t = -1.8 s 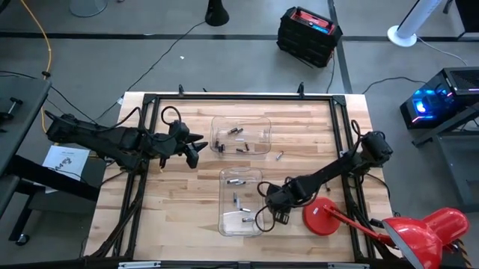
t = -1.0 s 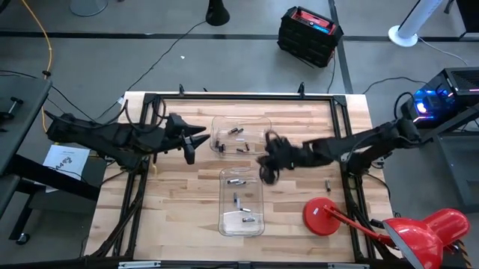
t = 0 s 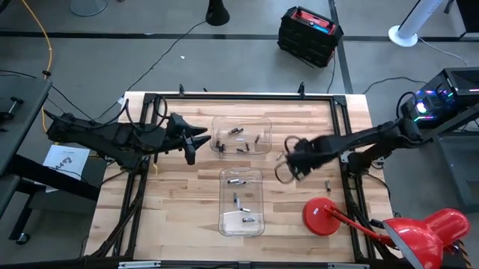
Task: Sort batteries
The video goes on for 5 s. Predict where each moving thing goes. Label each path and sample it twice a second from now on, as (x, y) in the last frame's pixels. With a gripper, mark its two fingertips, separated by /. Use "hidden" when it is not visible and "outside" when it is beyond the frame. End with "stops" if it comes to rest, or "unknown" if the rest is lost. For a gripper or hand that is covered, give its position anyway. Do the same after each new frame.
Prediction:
silver battery: (328, 185) hidden hidden hidden (245, 192) (243, 199) (240, 208) (237, 217) stops
silver battery: (280, 155) (280, 155) (280, 155) (280, 155) (280, 155) (280, 155) (280, 155) (280, 155) hidden hidden (249, 189)
robot's right gripper: (304, 166)/(313, 159) (322, 189)/(332, 185) (317, 189)/(321, 188) (290, 164)/(291, 164) (248, 190)/(248, 190) (263, 171)/(270, 164) (281, 154)/(290, 155) (275, 154)/(281, 156) (287, 167)/(287, 166) (269, 156)/(270, 156) (249, 193)/(251, 192)

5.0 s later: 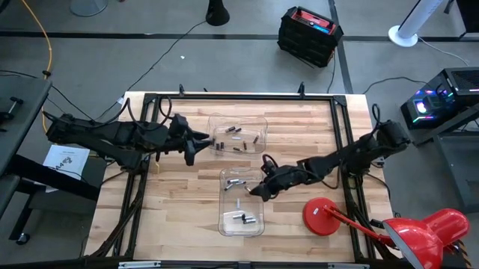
robot's left gripper: (208, 136)/(212, 141) (206, 152)/(207, 160) (206, 143)/(206, 143) (189, 142)/(189, 142) (191, 143)/(191, 143) (191, 143)/(191, 143) (188, 144)/(188, 144) stops
robot's right gripper: (249, 193)/(251, 192) (254, 174)/(257, 167) (289, 141)/(289, 141) (288, 143)/(288, 143) (292, 149)/(292, 149) (289, 146)/(289, 146) (292, 152)/(292, 152) (301, 149)/(301, 149) stops

